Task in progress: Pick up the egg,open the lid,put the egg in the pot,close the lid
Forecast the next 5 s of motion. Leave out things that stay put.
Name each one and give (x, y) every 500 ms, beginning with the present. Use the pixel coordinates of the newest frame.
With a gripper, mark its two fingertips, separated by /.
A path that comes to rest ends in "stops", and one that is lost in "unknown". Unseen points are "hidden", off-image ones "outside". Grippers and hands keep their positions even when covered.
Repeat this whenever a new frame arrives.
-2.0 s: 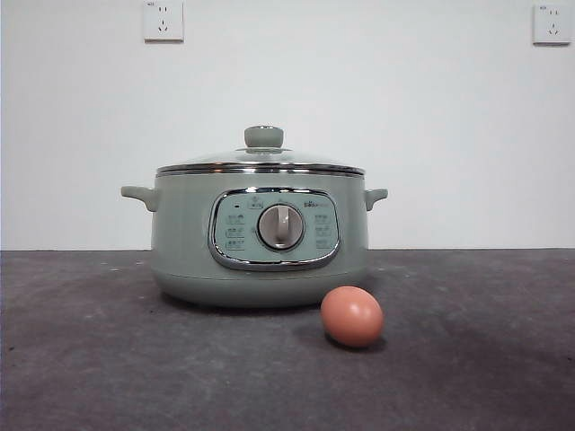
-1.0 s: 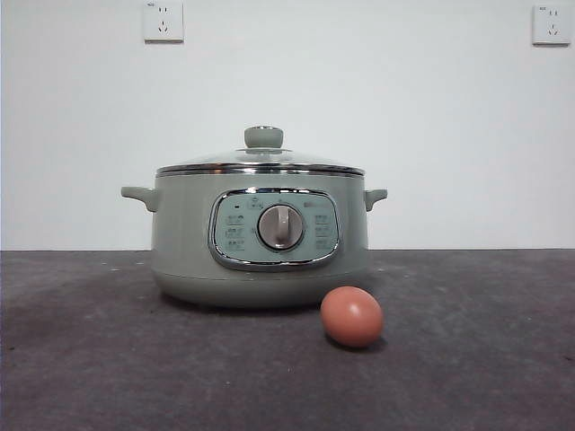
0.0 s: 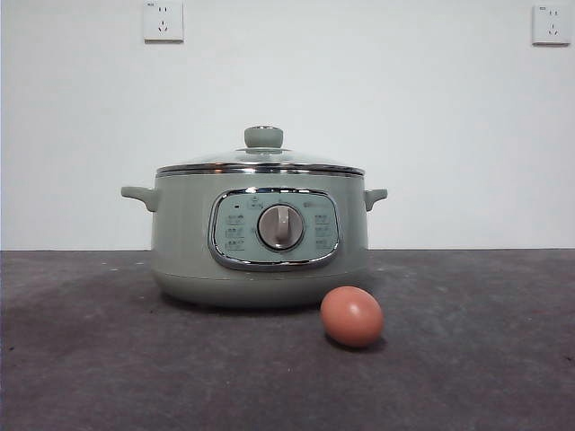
glass lid with green knob: (261, 157) (261, 157) (261, 157) (261, 157) (261, 157) (261, 157) (261, 157) (251, 123) (235, 71) hidden hidden
left gripper: outside outside outside outside (222, 103)/(274, 82) (243, 145)/(289, 136) (247, 148)/(284, 145) (237, 109)/(273, 104) (218, 49)/(257, 43) outside outside
right gripper: outside outside outside outside outside outside outside outside outside (468, 136)/(520, 146) (304, 299)/(397, 304)

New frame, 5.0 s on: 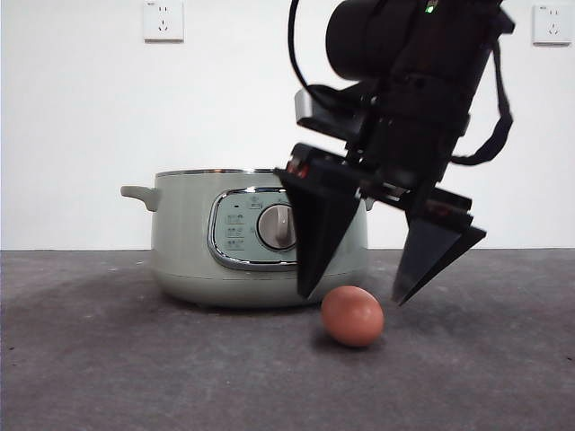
brown egg: (352, 316) (352, 316) (353, 309) (328, 168) (286, 63) (268, 88) hidden hidden hidden hidden hidden
right gripper: (304, 298)/(397, 304) (308, 313)/(393, 313) (329, 313)/(382, 308) (302, 163)/(367, 168) (263, 55)/(316, 66) (252, 133)/(289, 138) (251, 181)/(292, 185) (241, 148)/(297, 158) (249, 93)/(314, 110) outside outside

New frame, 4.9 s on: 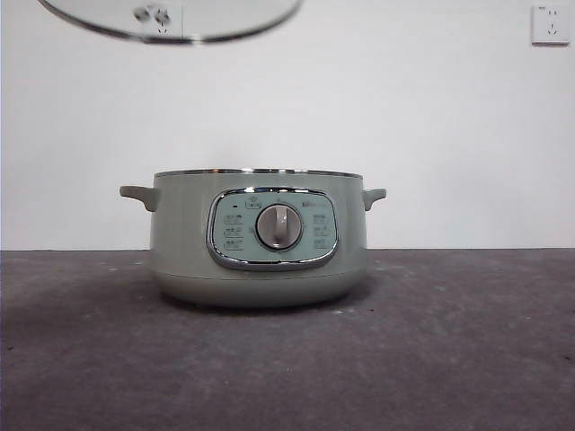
glass lid with green knob: (169, 5) (219, 70) (252, 123) (257, 149) (261, 157) stops
left gripper: outside outside (239, 103)/(275, 99) (246, 133)/(280, 130) (250, 146)/(283, 143) (249, 147)/(283, 144) (247, 145)/(282, 140) (232, 99)/(272, 89) outside outside outside

